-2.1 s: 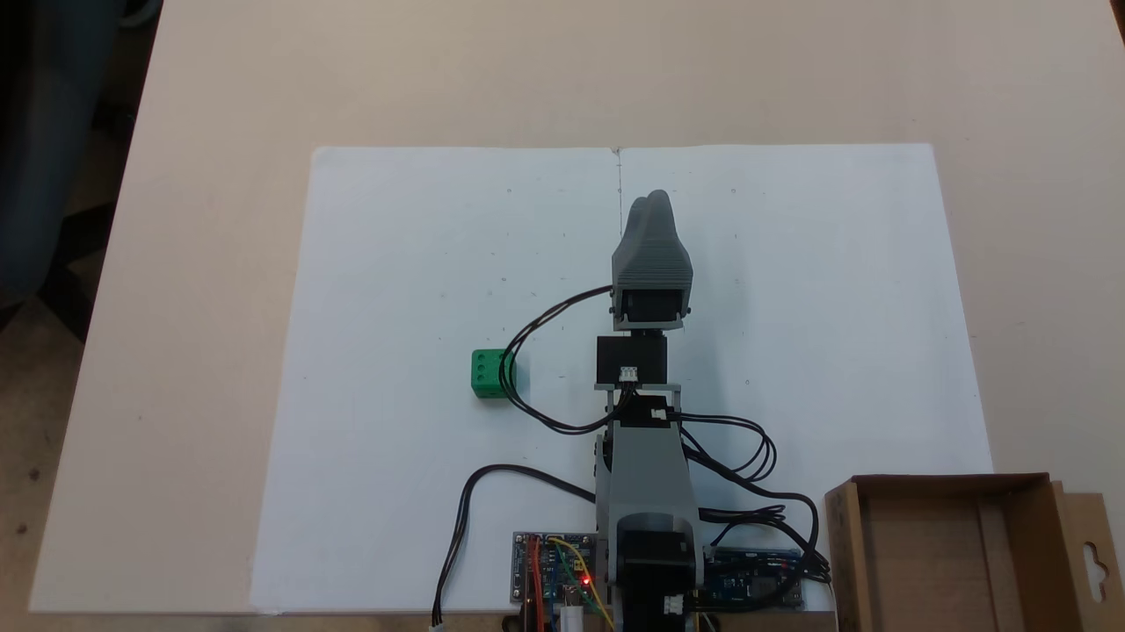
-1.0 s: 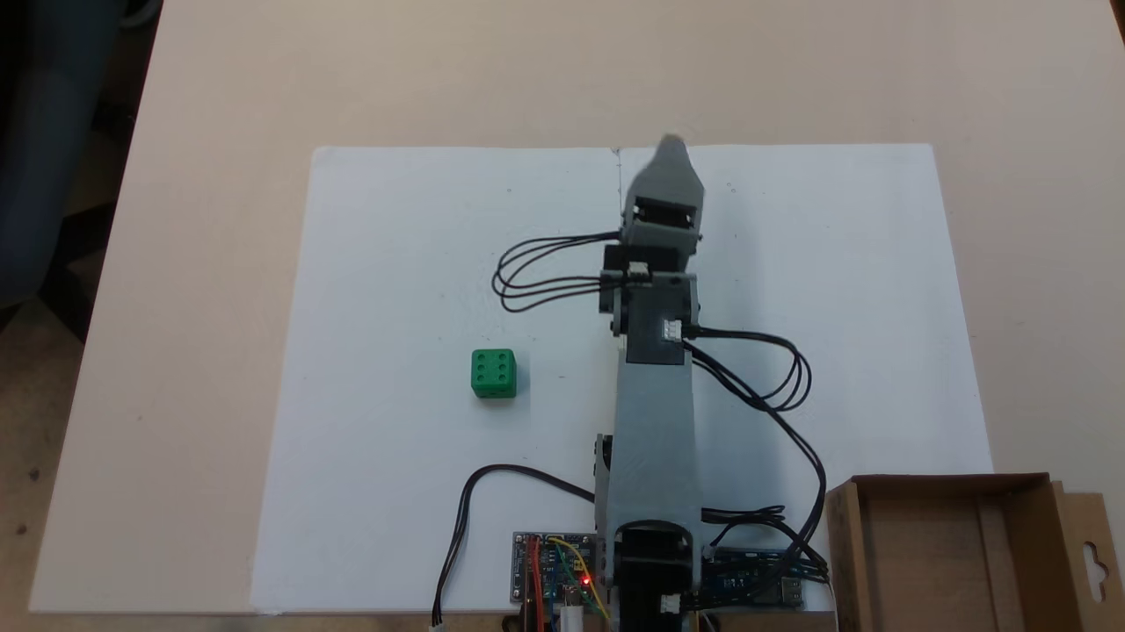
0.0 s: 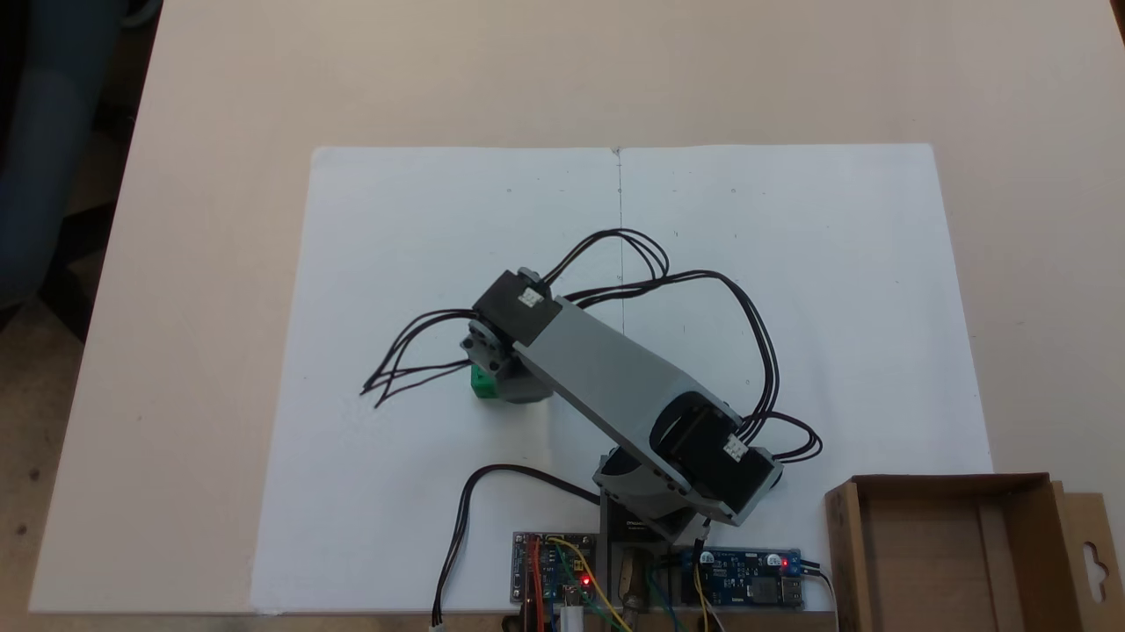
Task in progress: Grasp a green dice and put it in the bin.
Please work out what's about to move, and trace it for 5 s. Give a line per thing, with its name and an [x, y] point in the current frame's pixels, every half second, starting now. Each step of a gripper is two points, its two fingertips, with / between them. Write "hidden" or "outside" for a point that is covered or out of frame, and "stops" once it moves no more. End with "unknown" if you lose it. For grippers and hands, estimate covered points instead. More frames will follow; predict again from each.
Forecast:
green dice: [494, 372] [494, 372] hidden hidden hidden hidden hidden hidden hidden hidden [694, 232]
gray robot gripper: [515, 341]/[527, 377] [503, 334]/[509, 381] [504, 344]/[516, 397] [500, 343]/[509, 399] [496, 344]/[501, 401] [494, 348]/[499, 406] [494, 350]/[497, 405] [492, 356]/[493, 400] [494, 355]/[494, 392] [497, 343]/[497, 380] [670, 242]/[648, 274]

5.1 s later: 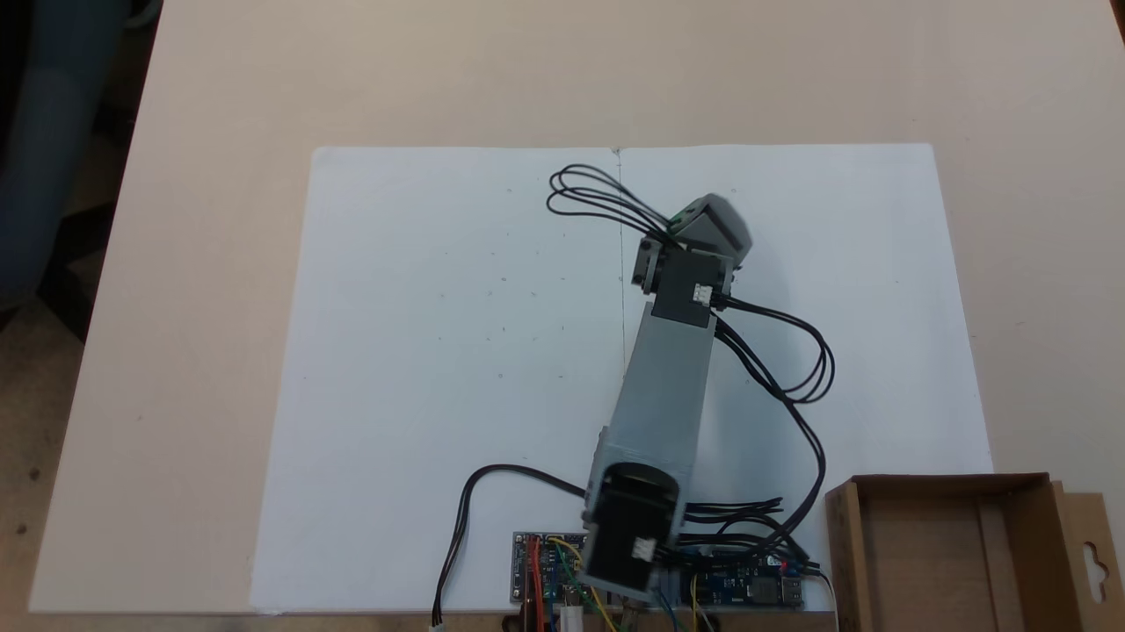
green dice: [694, 232] hidden hidden hidden [991, 607] stops
gray robot gripper: [714, 218]/[686, 248] [1011, 316]/[969, 325] [1024, 524]/[985, 518] [1063, 511]/[1029, 509] [1115, 444]/[1087, 451] [1044, 180]/[1025, 194] [827, 140]/[820, 150] [707, 144]/[705, 152] [673, 190]/[671, 197] [659, 204]/[657, 211] [645, 191]/[644, 198]

